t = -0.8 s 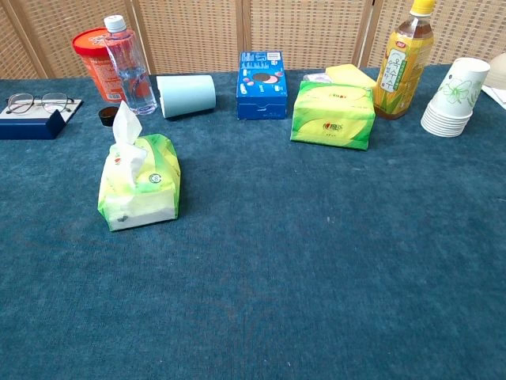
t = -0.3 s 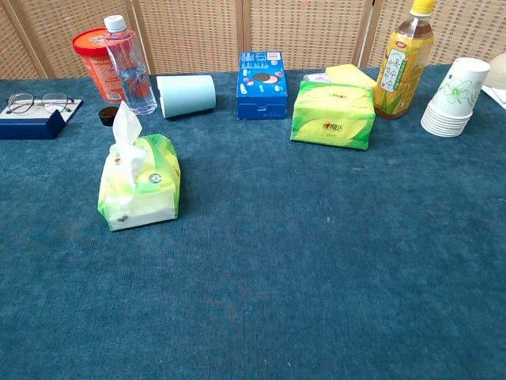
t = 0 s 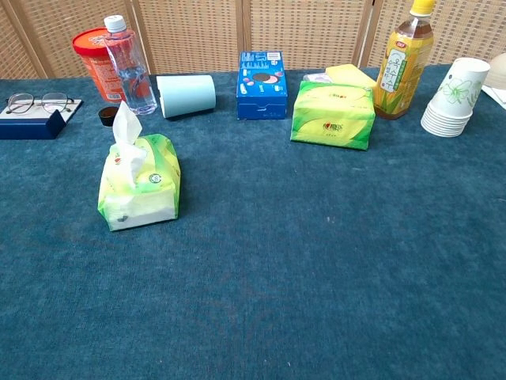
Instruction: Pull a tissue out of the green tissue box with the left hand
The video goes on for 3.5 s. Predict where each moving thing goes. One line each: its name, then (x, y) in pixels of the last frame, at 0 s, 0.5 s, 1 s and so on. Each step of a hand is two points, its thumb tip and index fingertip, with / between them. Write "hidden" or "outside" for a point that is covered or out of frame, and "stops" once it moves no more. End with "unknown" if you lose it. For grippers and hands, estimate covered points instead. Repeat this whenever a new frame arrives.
white tissue: (128, 143) (128, 143) (130, 146) (133, 147) (119, 99) (88, 106) (84, 232) (113, 247)
open green tissue pack: (140, 183) (140, 183) (140, 183) (140, 182) (148, 179) stops
left robot hand: outside (63, 137)/(113, 55) (99, 139)/(120, 95) (133, 139)/(127, 130) (86, 73)/(78, 58) (23, 66)/(18, 55) (9, 205)/(4, 199) (56, 223)/(51, 211)

